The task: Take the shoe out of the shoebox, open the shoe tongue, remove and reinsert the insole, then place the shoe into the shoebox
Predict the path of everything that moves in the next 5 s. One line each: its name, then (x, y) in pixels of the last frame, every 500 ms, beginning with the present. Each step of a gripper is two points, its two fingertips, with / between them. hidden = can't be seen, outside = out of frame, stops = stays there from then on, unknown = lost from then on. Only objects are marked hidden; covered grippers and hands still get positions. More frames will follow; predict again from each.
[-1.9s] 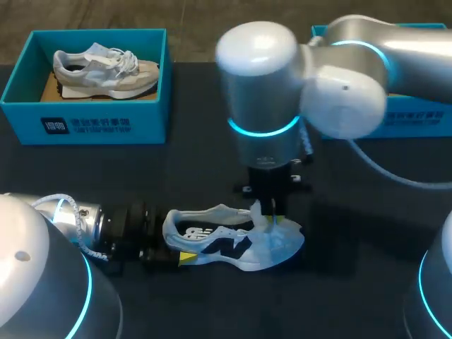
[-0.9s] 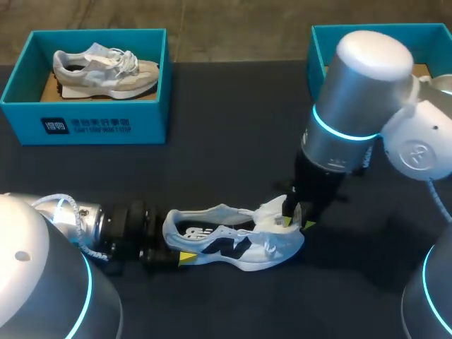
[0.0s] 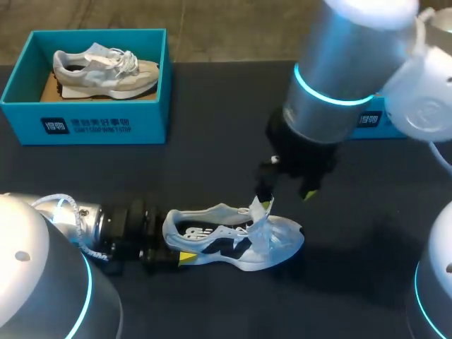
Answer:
robot's right gripper: (265, 207)/(299, 198) (254, 214)/(256, 212) (248, 218)/(248, 218) (239, 219)/(239, 219) (215, 227)/(215, 227) (206, 225)/(206, 225) (188, 230)/(188, 230) (195, 232)/(195, 232) (209, 226)/(209, 226) (223, 227)/(223, 227) (232, 232)/(234, 221)

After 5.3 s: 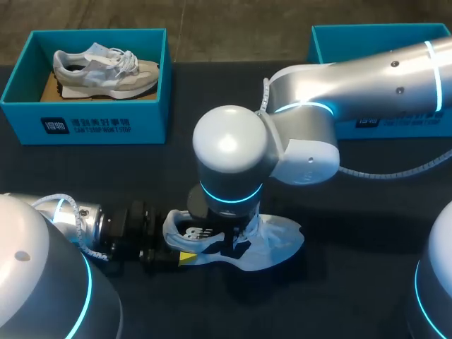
robot's right gripper: (233, 235)/(235, 224) (233, 237)/(234, 227) (233, 243)/(234, 234) (233, 246)/(233, 244) (229, 245)/(229, 244) (228, 238)/(228, 238) (227, 232)/(227, 232) (221, 232)/(221, 232) (225, 238)/(226, 230) (229, 243)/(232, 229) (230, 247)/(233, 233)

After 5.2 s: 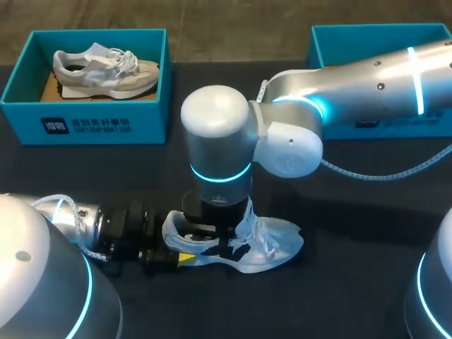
robot's right gripper: (231, 250)/(233, 237) (230, 248)/(230, 246) (228, 246)/(229, 244) (230, 238)/(230, 236) (234, 233)/(235, 232) (237, 231)/(238, 229) (234, 233)/(236, 225) (228, 233)/(230, 217) (222, 232)/(223, 217) (217, 234)/(219, 219) (209, 229)/(210, 215)

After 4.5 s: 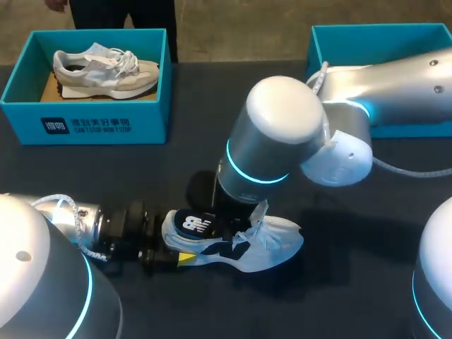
black insole: (231, 232) (231, 232) (231, 232) (231, 232) (231, 232) (231, 232) (230, 232) (229, 231) (228, 231) (224, 230) (219, 229)
robot's right gripper: (217, 234)/(219, 219) (209, 229)/(210, 215) (200, 224)/(200, 211) (194, 221)/(192, 207) (192, 219)/(190, 209) (193, 221)/(191, 214) (193, 220)/(192, 219) (188, 212)/(188, 212) (194, 214)/(194, 213) (187, 213)/(187, 213) (182, 214)/(182, 214)

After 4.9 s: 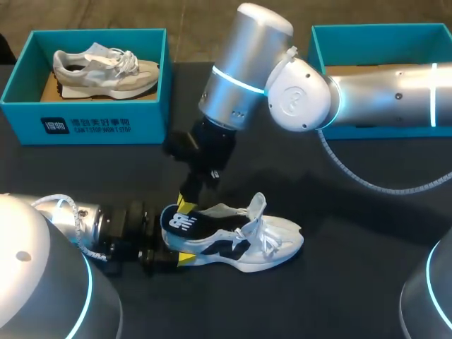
black insole: (220, 230) (219, 229) (219, 229) (218, 229) (218, 229) (218, 229) (218, 229) (214, 227) (207, 221) (204, 213) (209, 201)
robot's right gripper: (182, 212)/(181, 212) (182, 216)/(177, 205) (192, 215)/(187, 208) (190, 218)/(186, 212) (191, 220)/(188, 216) (193, 223)/(190, 220) (192, 226)/(191, 225) (186, 219)/(186, 219) (182, 206)/(181, 206) (172, 198)/(171, 198) (184, 177)/(184, 176)

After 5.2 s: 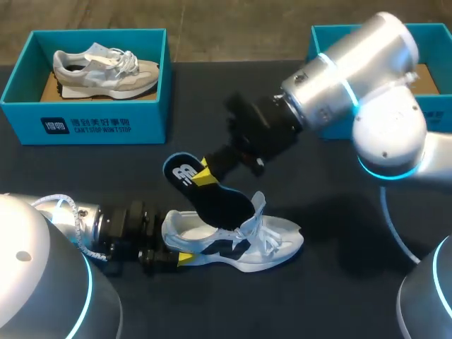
black insole: (210, 195) (202, 166) (213, 140) (236, 133) (260, 128) (280, 130) (294, 141) (299, 146) stops
robot's left gripper: (196, 226)/(195, 255) (196, 226)/(195, 255) (196, 226)/(195, 255) (196, 226)/(195, 255) (196, 226)/(195, 255) (196, 226)/(195, 255) (196, 226)/(195, 255) (195, 226)/(193, 257) (187, 225)/(185, 257) (182, 221)/(179, 253) (181, 218)/(177, 250)
robot's right gripper: (195, 182)/(194, 182) (188, 149)/(188, 148) (200, 111)/(200, 110) (218, 115)/(218, 114) (253, 94)/(252, 93) (286, 99)/(286, 98) (294, 112)/(294, 111) (298, 116)/(298, 115) stops

